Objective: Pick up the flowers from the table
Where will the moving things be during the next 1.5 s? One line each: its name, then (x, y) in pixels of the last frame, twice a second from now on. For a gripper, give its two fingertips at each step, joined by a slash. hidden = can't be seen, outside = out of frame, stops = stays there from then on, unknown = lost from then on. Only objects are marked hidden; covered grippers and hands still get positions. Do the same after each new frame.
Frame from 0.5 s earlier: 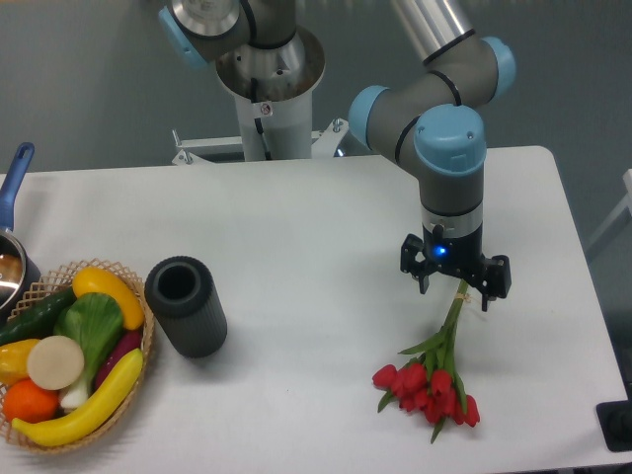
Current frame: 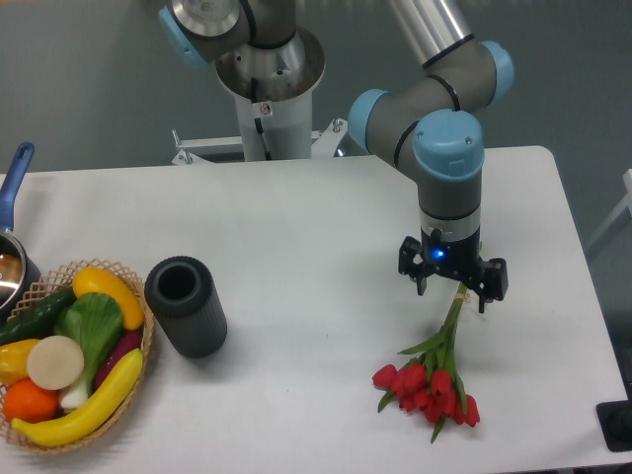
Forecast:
gripper: (481, 306)/(425, 290) (467, 310)/(416, 292) (473, 327)/(423, 307) (462, 334)/(430, 318)

